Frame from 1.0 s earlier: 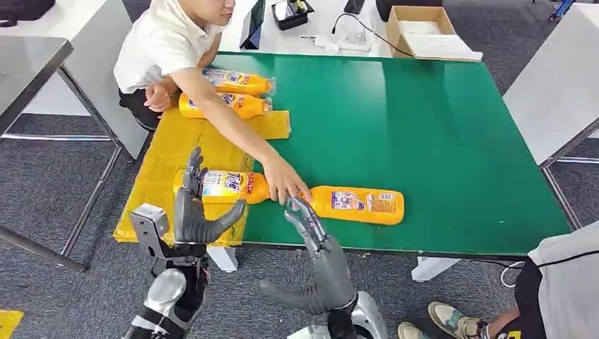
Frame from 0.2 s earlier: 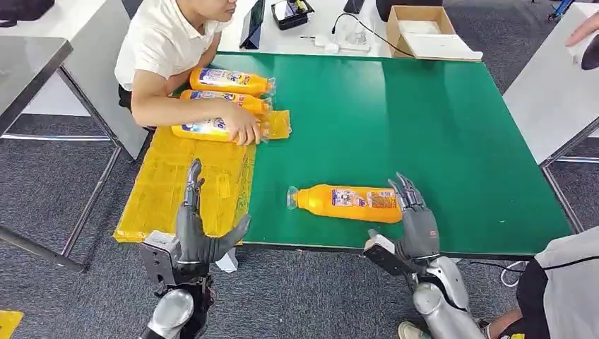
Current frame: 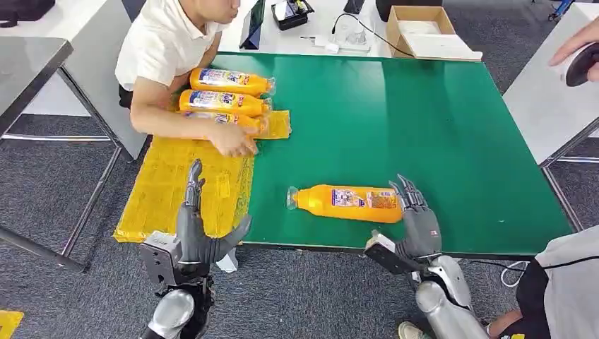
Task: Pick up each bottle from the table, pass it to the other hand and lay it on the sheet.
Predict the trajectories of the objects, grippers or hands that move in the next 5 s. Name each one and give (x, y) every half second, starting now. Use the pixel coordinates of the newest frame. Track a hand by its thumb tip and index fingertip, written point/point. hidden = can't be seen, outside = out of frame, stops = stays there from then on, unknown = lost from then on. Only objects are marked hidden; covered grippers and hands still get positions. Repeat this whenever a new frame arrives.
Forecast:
orange detergent bottle: (348, 203) (348, 203) (344, 200) (346, 195) (348, 192) (335, 189) (302, 188) (275, 196) (254, 202) stops
left robot hand: (249, 216)/(197, 160) (255, 216)/(205, 157) (259, 208)/(213, 152) (266, 213)/(225, 156) (271, 216)/(233, 159) (269, 220)/(233, 167) (266, 226)/(232, 174) (272, 223)/(239, 168) (276, 221)/(244, 166) (273, 218)/(240, 174) (271, 216)/(236, 183)
right robot hand: (373, 232)/(391, 183) (364, 219)/(378, 171) (352, 215)/(363, 172) (356, 211)/(372, 176) (360, 208)/(377, 181) (347, 215)/(360, 188) (312, 229)/(325, 195) (287, 237)/(303, 197) (266, 244)/(285, 199) (265, 248)/(281, 198) (263, 252)/(278, 198)
seated person's hand, image left: (250, 141)/(257, 152) (238, 154)/(242, 160) (238, 155)/(242, 162) (237, 155)/(241, 163) (235, 156)/(240, 164) (235, 157)/(240, 164) (236, 156)/(241, 163) (236, 156)/(241, 164) (231, 155)/(236, 163) (206, 150)/(211, 159) (182, 145)/(186, 155)
seated person's hand, image right: outside (157, 103)/(156, 116) (157, 103)/(156, 115) (152, 103)/(152, 116) (149, 104)/(150, 116) (150, 105)/(152, 117) (150, 105)/(152, 116) (150, 104)/(152, 116) (149, 104)/(151, 116) (145, 105)/(145, 117) (140, 106)/(140, 118)
standing operator's hand: (589, 77)/(549, 64) (567, 95)/(531, 82) (554, 98)/(530, 81) (551, 97)/(534, 76) (567, 82)/(554, 65) (595, 62)/(579, 53) outside outside outside outside outside

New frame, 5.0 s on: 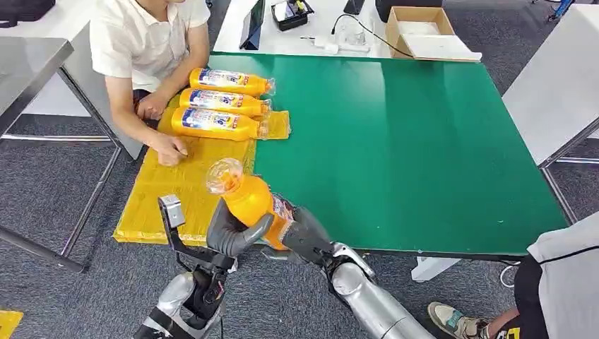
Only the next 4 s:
orange detergent bottle: (255, 204) (244, 199) (203, 175) (208, 182) (212, 190) (216, 195) stops
left robot hand: (271, 216)/(236, 183) (262, 208)/(221, 174) (225, 188)/(194, 149) (234, 194)/(215, 154) (243, 200)/(237, 159) (255, 199)/(253, 157) (268, 177)/(236, 135) (247, 189)/(197, 147) (238, 213)/(178, 164)
right robot hand: (263, 252)/(278, 198) (251, 251)/(263, 189) (262, 247)/(281, 177) (248, 257)/(266, 183) (233, 266)/(251, 188) (221, 274)/(238, 193) (225, 276)/(248, 196) (268, 264)/(337, 196) (369, 233)/(482, 191)
seated person's hand, image left: (182, 145)/(186, 155) (165, 137)/(168, 144) (168, 137)/(170, 145) (168, 137)/(170, 146) (168, 138)/(170, 146) (166, 138)/(169, 147) (168, 116)/(171, 126) (206, 31)/(214, 41) (230, 26)/(242, 27)
seated person's hand, image right: (140, 106)/(140, 118) (140, 105)/(140, 117) (139, 104)/(140, 116) (137, 91)/(137, 103) (135, 79)/(134, 91) (138, 65)/(137, 77) (166, 48)/(163, 59) (186, 40)/(176, 54) (176, 46)/(167, 57)
standing operator's hand: outside outside (558, 88)/(535, 99) (559, 80)/(536, 90) (559, 71)/(537, 81) (560, 65)/(537, 73) outside outside outside

